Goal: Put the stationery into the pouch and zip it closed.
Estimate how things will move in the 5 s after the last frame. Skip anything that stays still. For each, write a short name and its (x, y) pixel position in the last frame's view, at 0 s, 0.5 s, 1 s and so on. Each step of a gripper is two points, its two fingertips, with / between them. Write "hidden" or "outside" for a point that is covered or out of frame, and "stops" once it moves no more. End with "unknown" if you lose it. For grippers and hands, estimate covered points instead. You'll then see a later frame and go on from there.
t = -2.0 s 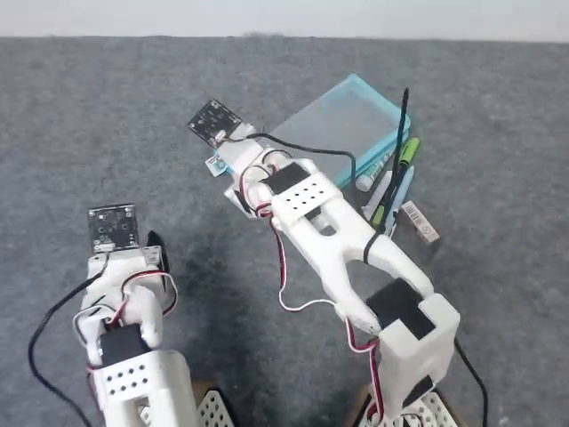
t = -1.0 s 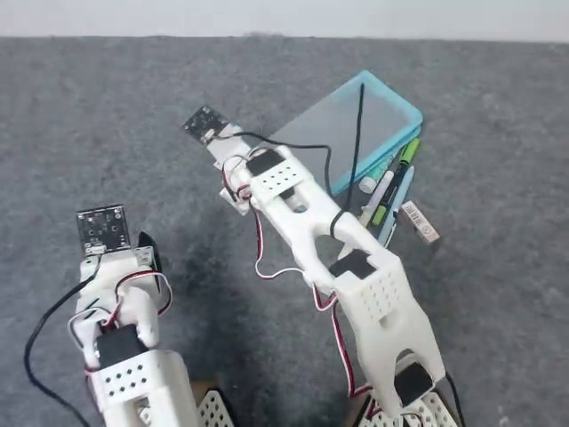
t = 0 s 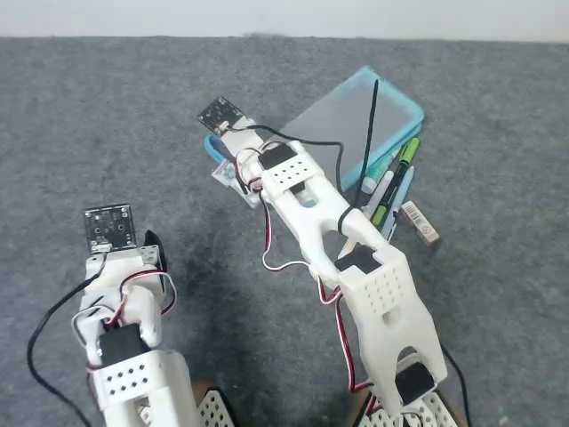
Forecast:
blue mesh zipper pouch: (338, 137) (343, 143) (348, 149) (353, 158) (356, 178) (352, 184) (350, 185) (305, 164) (286, 158) stops
green and white glue stick: (380, 165) (380, 165) (380, 165) (380, 165) (380, 165) (380, 165) (380, 165) hidden hidden (363, 154) (363, 154)
right gripper: (260, 188)/(269, 178) (276, 198)/(283, 187) (292, 208)/(296, 197) (309, 225)/(312, 213) (335, 269)/(336, 257) (374, 260)/(385, 247) (405, 233)/(421, 225) (372, 194)/(387, 186) (350, 171)/(366, 165) (330, 214)/(348, 205) (325, 239)/(345, 228)

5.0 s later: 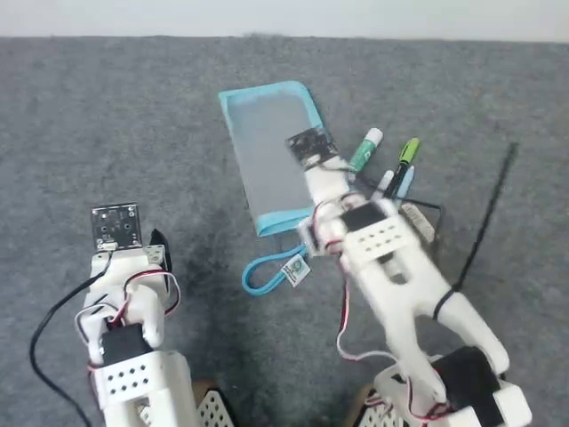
blue mesh zipper pouch: (284, 157) (284, 157) (284, 157) (282, 157) (278, 157) (279, 158) (281, 161) (284, 165) (293, 171) (304, 178) (306, 181)
left gripper: (140, 230)/(155, 229) (139, 230)/(154, 229) (139, 230)/(154, 229) (140, 230)/(155, 229) (140, 230)/(155, 229) (150, 228)/(168, 230) (176, 223)/(203, 232) (201, 219)/(237, 235) (212, 213)/(252, 230) (212, 207)/(255, 222) (213, 208)/(257, 223)
right gripper: (325, 239)/(345, 228) (312, 244)/(336, 234) (312, 243)/(329, 236) (315, 241)/(328, 235) (323, 240)/(333, 233) (324, 238)/(333, 231) (319, 229)/(329, 222) (315, 220)/(324, 214) (311, 225)/(320, 219) (307, 235)/(317, 229) (306, 233)/(316, 227)

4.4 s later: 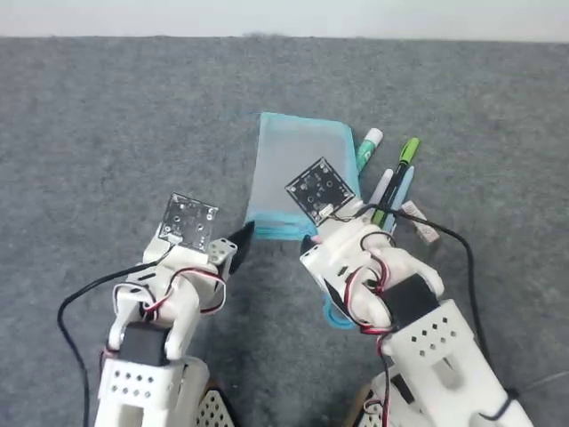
blue mesh zipper pouch: (304, 177) (306, 180) (307, 183) (308, 185) (305, 180) (302, 175) (299, 177) (298, 182) (306, 186) (315, 190) (309, 194)
green and white glue stick: (363, 154) (363, 154) (363, 154) (363, 154) (364, 155) (365, 155) (365, 156) (365, 156) (373, 159) (382, 165) (382, 165)
left gripper: (212, 207)/(254, 222) (213, 208)/(256, 222) (214, 209)/(259, 223) (213, 209)/(260, 224) (208, 210)/(255, 225) (203, 211)/(251, 226) (201, 211)/(249, 227) (200, 209)/(249, 225) (205, 211)/(254, 227) (214, 214)/(260, 232) (217, 214)/(261, 233)
right gripper: (308, 236)/(317, 230) (307, 234)/(316, 227) (306, 231)/(315, 225) (305, 229)/(315, 222) (305, 224)/(315, 218) (306, 220)/(315, 214) (302, 223)/(312, 218) (300, 233)/(309, 227) (297, 242)/(306, 236) (292, 250)/(301, 243) (286, 253)/(296, 246)

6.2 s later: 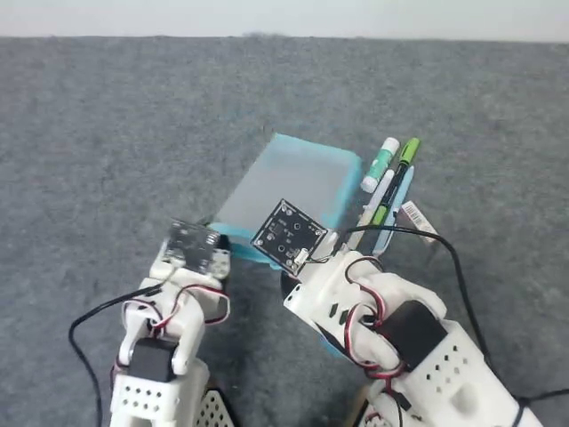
blue mesh zipper pouch: (288, 199) (270, 193) (252, 188) (238, 184) (237, 186) (236, 187) (236, 187) (237, 186) (243, 182) (259, 182) (254, 179)
white eraser with barcode: (421, 222) hidden hidden hidden hidden hidden hidden (422, 222) hidden (279, 238) hidden
left gripper: (212, 219)/(222, 228) (198, 216)/(208, 223) (185, 212)/(194, 219) (175, 210)/(184, 216) (174, 210)/(183, 216) (172, 210)/(182, 216) (172, 210)/(182, 216) (175, 209)/(184, 216) (185, 206)/(194, 213) (204, 206)/(212, 214) (207, 206)/(215, 214)
right gripper: (284, 274)/(293, 266) (301, 259)/(311, 250) (319, 244)/(330, 235) (341, 233)/(354, 224) (379, 229)/(398, 224) (410, 226)/(434, 224) (413, 226)/(433, 223) (403, 230)/(417, 223) (333, 250)/(344, 240) (286, 247)/(297, 236) (264, 215)/(276, 205)

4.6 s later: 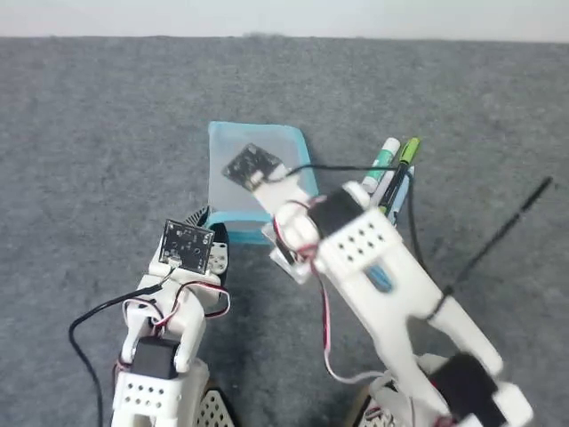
blue mesh zipper pouch: (262, 182) (252, 178) (253, 177) (247, 179) (241, 181) stops
white eraser with barcode: (279, 238) hidden hidden hidden (221, 147) stops
light blue pen: (393, 213) (393, 213) (393, 213) (393, 213) (393, 213) (393, 213) (394, 213) (388, 216) (390, 199) (341, 213) (319, 241)
green and white glue stick: (380, 165) (380, 165) (380, 165) (380, 165) (380, 165) (380, 165) (380, 165) (341, 145) (334, 141) stops
green and black highlighter: (396, 181) (396, 181) (396, 181) (396, 181) (396, 181) (396, 181) (396, 181) (379, 185) stops
left gripper: (208, 206)/(216, 214) (206, 206)/(215, 213) (206, 206)/(215, 213) (194, 205)/(203, 212) (182, 203)/(190, 211) stops
right gripper: (277, 246)/(289, 234) (260, 207)/(273, 197) (258, 199)/(278, 186) (314, 211)/(335, 202) (369, 223)/(391, 217) (383, 222)/(405, 219) (385, 219)/(404, 218) (383, 220)/(395, 219) (387, 218)/(398, 215) (352, 238)/(362, 231) (343, 264)/(350, 254)

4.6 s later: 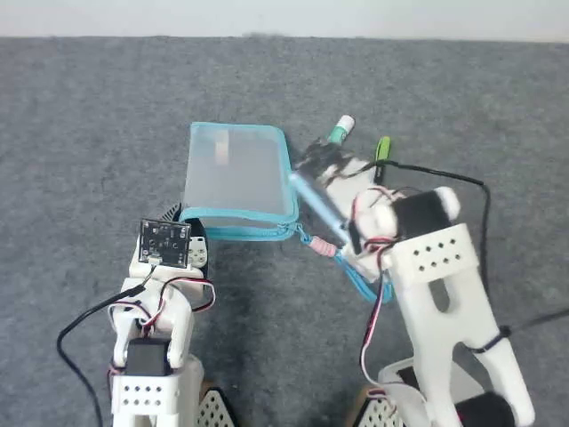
blue mesh zipper pouch: (240, 181) (240, 181) (240, 181) (240, 181) (240, 181) (240, 181) (235, 178) (229, 173) (242, 172) (264, 172) (266, 175)
white eraser with barcode: (221, 147) (221, 147) (221, 147) (221, 147) (221, 147) (221, 147) (214, 146) (203, 146) (204, 147) hidden hidden
light blue pen: (329, 218) (317, 247) (303, 251) (289, 256) (280, 258) (280, 250) (279, 224) (276, 205) hidden (241, 191) (244, 193)
left gripper: (180, 203)/(188, 211) (180, 203)/(188, 211) (180, 203)/(188, 211) (180, 203)/(188, 211) (180, 203)/(188, 211) (180, 203)/(188, 211) (180, 203)/(189, 211) (184, 203)/(193, 211) (200, 206)/(209, 214) (219, 209)/(228, 218) (217, 210)/(227, 218)
right gripper: (343, 244)/(352, 236) (343, 269)/(349, 259) (327, 271)/(334, 262) (312, 274)/(318, 264) (302, 276)/(309, 266) (300, 267)/(307, 257) (292, 238)/(300, 229) (271, 211)/(283, 200) (249, 212)/(265, 197) (247, 224)/(263, 211) (273, 215)/(290, 204)

